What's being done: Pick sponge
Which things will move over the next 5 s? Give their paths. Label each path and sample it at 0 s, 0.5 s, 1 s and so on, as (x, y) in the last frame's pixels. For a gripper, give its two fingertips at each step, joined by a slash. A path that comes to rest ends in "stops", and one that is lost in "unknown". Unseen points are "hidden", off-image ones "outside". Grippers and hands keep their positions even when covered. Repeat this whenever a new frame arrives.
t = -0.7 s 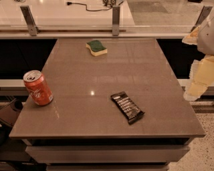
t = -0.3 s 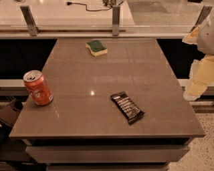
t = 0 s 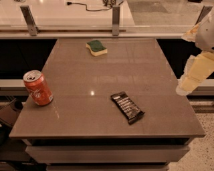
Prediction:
robot gripper: (180, 92)/(182, 37) (158, 82)/(175, 35) (137, 72)/(160, 36) (118, 64)/(138, 40) (109, 59)/(124, 41) (103, 55)/(115, 40) (93, 51)/(103, 39) (84, 50)/(95, 40) (81, 50)/(92, 40) (80, 50)/(91, 41) (81, 51)/(92, 42)

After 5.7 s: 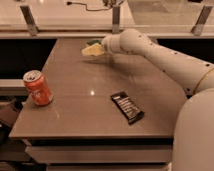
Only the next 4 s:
green and yellow sponge: (97, 48) (96, 48) (92, 48) (91, 48) (92, 46) (94, 43) (98, 37) (103, 31) (107, 25)
robot gripper: (83, 52)/(94, 42) (82, 53)/(93, 42) (84, 51)/(91, 45) (85, 51)/(91, 46) (86, 49)/(93, 44) (89, 45)/(95, 40) (93, 40)/(99, 34) (98, 33)/(104, 28) (104, 27)/(109, 22)

